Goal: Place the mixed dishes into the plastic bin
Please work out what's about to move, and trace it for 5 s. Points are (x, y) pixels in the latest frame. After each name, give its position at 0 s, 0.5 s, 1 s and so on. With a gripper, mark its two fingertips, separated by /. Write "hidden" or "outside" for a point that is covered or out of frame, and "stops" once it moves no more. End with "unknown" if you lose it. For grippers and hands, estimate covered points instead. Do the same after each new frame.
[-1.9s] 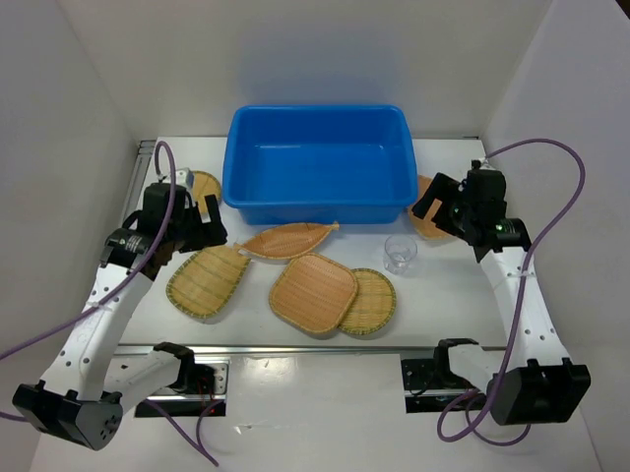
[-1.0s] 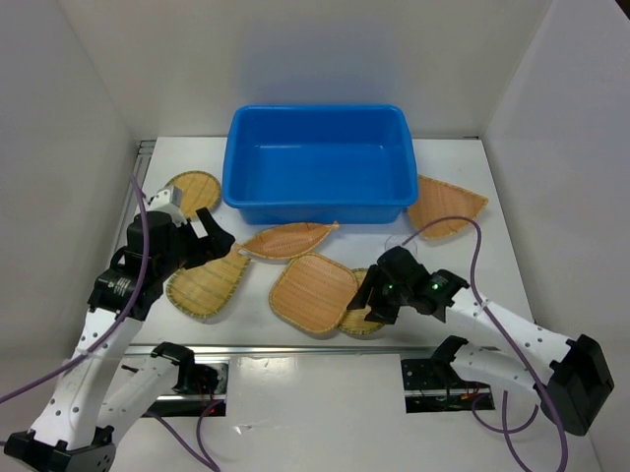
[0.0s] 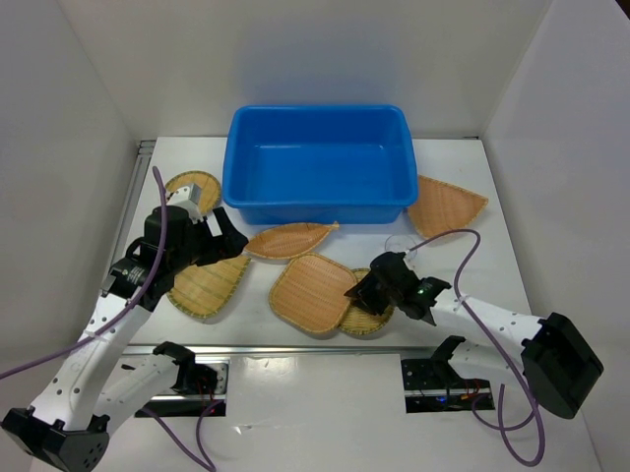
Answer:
orange square woven tray: (313, 293) (312, 293) (311, 287) (332, 292) (316, 247) (328, 170) (335, 154) (318, 163) (311, 170) stops
robot's left gripper: (216, 246)/(246, 239) (216, 246)/(246, 239) (216, 246)/(247, 239) (216, 246)/(247, 240) (212, 244)/(243, 238) (207, 242)/(239, 235) (203, 241)/(235, 234) (204, 242)/(237, 235) (203, 242)/(236, 235) (203, 238)/(236, 231) (198, 259)/(219, 245)
robot's right gripper: (347, 294)/(354, 301) (345, 298)/(350, 303) (341, 291)/(341, 291) (359, 291)/(359, 292) (346, 251)/(347, 252) (364, 143)/(365, 144) (355, 146)/(356, 147) (340, 156)/(341, 157) (338, 171)/(346, 176) (346, 140)/(362, 147) (366, 162)/(386, 168)

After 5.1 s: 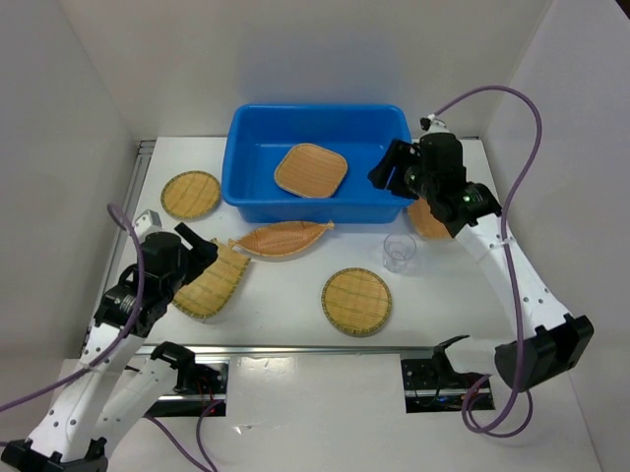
orange fan-shaped woven tray: (443, 206) (443, 206) (443, 206) (440, 206) (454, 183) (467, 156) (341, 157) (302, 153) (307, 161) stops
robot's left gripper: (195, 262)/(216, 245) (204, 268)/(226, 249) (199, 261)/(225, 245) (198, 258)/(224, 244) (201, 256)/(227, 242) (203, 253)/(229, 239) (203, 252)/(229, 239) (202, 252)/(229, 239) (200, 251)/(227, 238) (198, 251)/(227, 237) (182, 253)/(210, 235)
robot's right gripper: (370, 173)/(391, 180) (461, 200)/(477, 218) (449, 226)/(460, 241) (444, 231)/(447, 237) (457, 220)/(457, 220) (471, 172)/(471, 172) (349, 143)/(349, 143) (324, 165)/(324, 166) (332, 174)/(332, 175) (329, 173)/(344, 182) (357, 129)/(380, 140)

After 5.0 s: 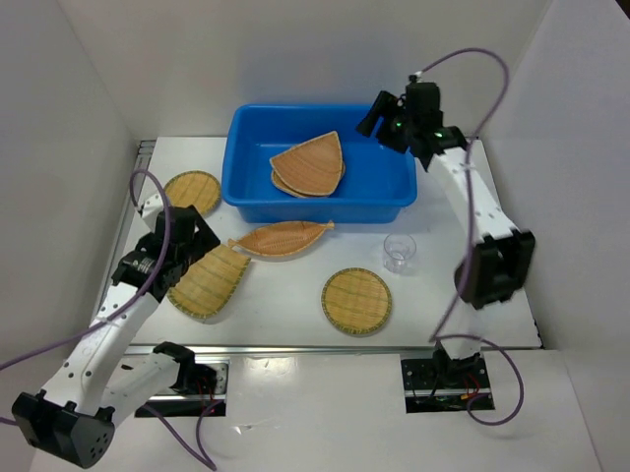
yellow oblong bamboo tray: (208, 280) (208, 280) (208, 279) (210, 272) (215, 265) (219, 260) (219, 258) (219, 258) (219, 258) (216, 254) (214, 251)
robot's left gripper: (182, 253)/(210, 235) (194, 305)/(211, 274) (199, 319)/(212, 288) (196, 309)/(205, 288) (199, 301)/(202, 295) (196, 294)/(198, 290) (188, 281)/(188, 281) (193, 298)/(202, 270) (199, 298)/(204, 282) (200, 291)/(204, 279) (194, 269)/(194, 269)
robot's right gripper: (357, 129)/(380, 140) (391, 144)/(415, 155) (398, 150)/(423, 159) (402, 152)/(428, 162) (407, 156)/(435, 165) (410, 157)/(439, 166) (404, 159)/(431, 167) (392, 166)/(418, 172) stops

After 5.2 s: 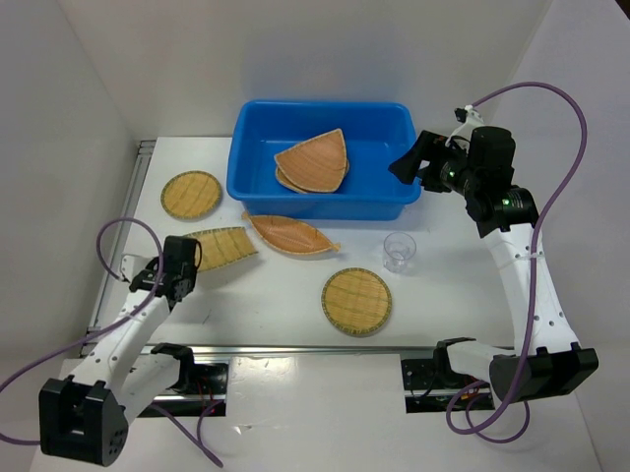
yellow oblong bamboo tray: (213, 249) (196, 218) (220, 169) (291, 154) (304, 147) (317, 141) (318, 149) (317, 158) stops
robot's left gripper: (187, 271)/(187, 271) (164, 236)/(164, 236) (183, 164)/(183, 164) (268, 154)/(268, 154) (292, 137)/(292, 137) (289, 140)/(289, 140) (288, 160)/(291, 157) (272, 157)/(292, 139) (228, 117)/(250, 97) (236, 185)/(259, 167) (237, 192)/(261, 176)
robot's right gripper: (391, 166)/(417, 171) (388, 167)/(413, 173) (384, 169)/(409, 175) (379, 177)/(402, 183) (379, 178)/(402, 185) (383, 178)/(408, 185) (383, 178)/(408, 185) (374, 192)/(398, 197) (330, 263)/(354, 260) (334, 267)/(359, 267) (324, 245)/(347, 250)

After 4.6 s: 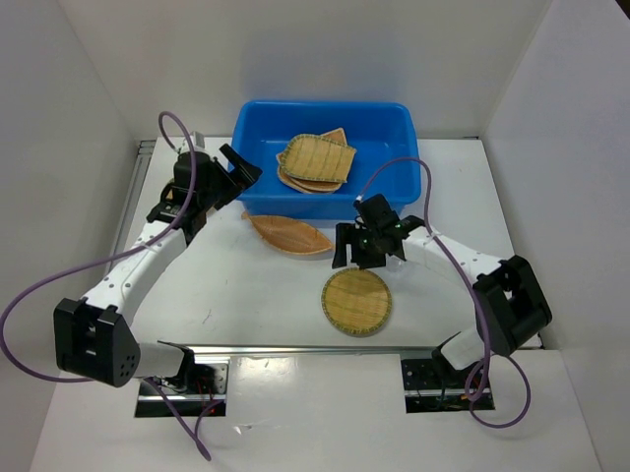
round yellow bamboo plate: (191, 195) (191, 195) (191, 195) (191, 195) (191, 195) (191, 193) (190, 189) (188, 185) (197, 82) (301, 147) (316, 160)
robot's left gripper: (236, 187)/(259, 170) (237, 193)/(261, 176) (235, 194)/(260, 178) (196, 214)/(205, 188) (187, 233)/(191, 207) (188, 231)/(189, 208) (190, 215)/(189, 201) (182, 197)/(182, 197) (178, 100)/(178, 100) (296, 151)/(296, 151) (287, 166)/(293, 160)
robot's right gripper: (334, 266)/(359, 266) (325, 246)/(348, 251) (343, 276)/(368, 278) (345, 268)/(369, 270) (347, 264)/(372, 267) (348, 266)/(373, 268) stops

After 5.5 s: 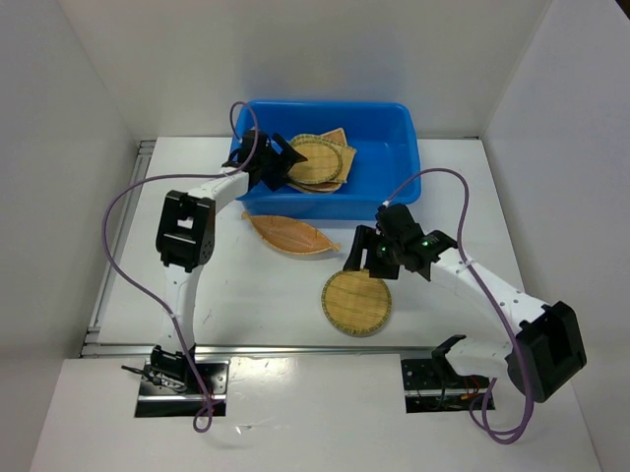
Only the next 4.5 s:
round yellow bamboo plate: (356, 301) (356, 301) (356, 301) (356, 301) (356, 301) (359, 301) (366, 293) (344, 233) (318, 156) (313, 140)
robot's left gripper: (290, 179)/(305, 160) (268, 138)/(289, 124) (270, 230)/(293, 219) (273, 302)/(296, 290) (294, 303)/(318, 292) (325, 295)/(338, 289) (345, 287)/(345, 287) (313, 231)/(313, 231) (294, 143)/(294, 143) (292, 135)/(292, 135)
robot's right gripper: (345, 268)/(369, 274) (347, 269)/(371, 275) (344, 252)/(370, 257) (351, 236)/(378, 241) (358, 236)/(384, 242) (367, 235)/(393, 241) (372, 234)/(400, 241) (377, 226)/(404, 234) (375, 221)/(401, 228) (374, 221)/(401, 228)

